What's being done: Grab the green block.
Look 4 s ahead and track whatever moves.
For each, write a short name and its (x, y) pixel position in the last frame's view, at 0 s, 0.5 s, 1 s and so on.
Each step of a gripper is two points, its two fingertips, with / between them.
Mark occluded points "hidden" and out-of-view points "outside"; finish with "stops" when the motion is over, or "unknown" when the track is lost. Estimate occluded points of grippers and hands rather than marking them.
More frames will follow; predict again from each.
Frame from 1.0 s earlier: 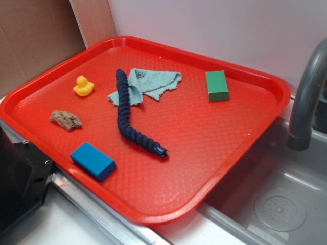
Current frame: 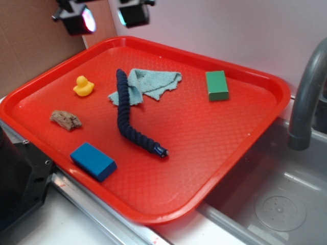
green block: (217, 86) (217, 86) (217, 86) (223, 85) (217, 87) (197, 94) (193, 95) (193, 95) (177, 80)
robot's right gripper: (97, 36)/(140, 30) (175, 74)/(220, 69) (189, 84)/(231, 83) (200, 83)/(240, 83) (188, 89)/(228, 90) (154, 82)/(195, 80) (168, 83)/(210, 79) (183, 100)/(222, 99) (176, 91)/(205, 91)

